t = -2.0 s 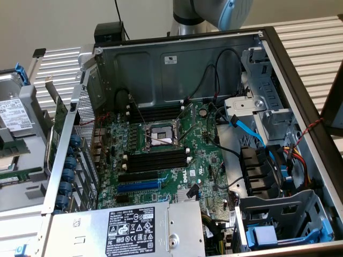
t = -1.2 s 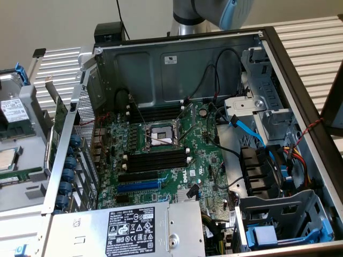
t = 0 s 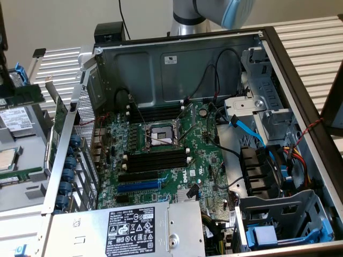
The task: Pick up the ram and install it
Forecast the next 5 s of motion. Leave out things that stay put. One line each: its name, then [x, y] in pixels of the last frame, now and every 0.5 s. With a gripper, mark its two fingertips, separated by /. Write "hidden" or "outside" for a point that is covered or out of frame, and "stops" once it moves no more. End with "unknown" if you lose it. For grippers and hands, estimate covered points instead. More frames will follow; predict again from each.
green RAM stick: [2, 99] [8, 95] [14, 91] [20, 87] [30, 84] [44, 82] [58, 82] [73, 83] [87, 85] [102, 86] [117, 87]
black robot gripper: [8, 96]/[8, 93] [14, 92]/[14, 89] [20, 88]/[21, 85] [26, 84]/[27, 81] [37, 81]/[38, 78] [51, 79]/[52, 77] [67, 80]/[68, 77] [83, 81]/[83, 78] [98, 82]/[98, 79] [113, 84]/[113, 81] [128, 85]/[128, 82]

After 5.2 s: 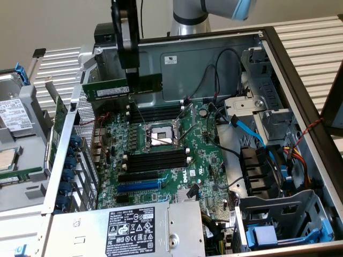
green RAM stick: [123, 87] [133, 90] [135, 93] [137, 96] [138, 96] [140, 92] [143, 91] [144, 93] [145, 94] [148, 97] [150, 101]
black robot gripper: [133, 86]/[133, 83] [143, 88]/[143, 86] [145, 92]/[145, 89] [145, 94]/[145, 92] [147, 94]/[147, 92] [149, 91]/[149, 88] [151, 89]/[151, 86] [153, 91]/[153, 88] [154, 92]/[154, 89] [156, 95]/[156, 92] [159, 99]/[159, 96]

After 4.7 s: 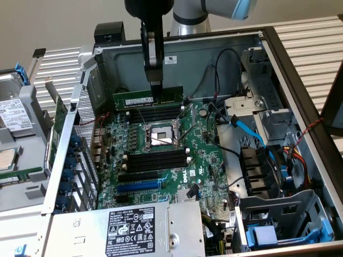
green RAM stick: [149, 98] [151, 103] [152, 107] [152, 110] [151, 113] [152, 116] [153, 120] [153, 123] [154, 127] [155, 131] [155, 134]
black robot gripper: [157, 96]/[157, 93] [159, 101]/[159, 98] [160, 104]/[160, 102] [160, 108]/[160, 105] [160, 111]/[160, 108] [161, 114]/[161, 111] [161, 118]/[161, 115] [162, 122]/[162, 119] [162, 125]/[162, 123] [162, 129]/[162, 126] [163, 133]/[163, 130]

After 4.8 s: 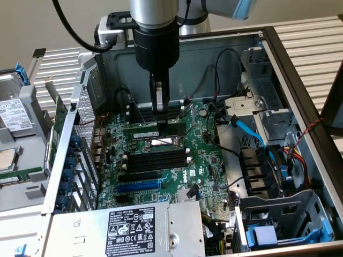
green RAM stick: [155, 133] [155, 137] [155, 141] [156, 143] [156, 144] [156, 145] [156, 146] [156, 147] [156, 148] stops
black robot gripper: [162, 131]/[162, 128] [163, 135]/[163, 133] [163, 139]/[163, 137] [163, 141]/[163, 138] [163, 142]/[163, 140] [163, 143]/[163, 141] [163, 144]/[163, 141] [164, 146]/[164, 143] [164, 147]/[164, 145] stops

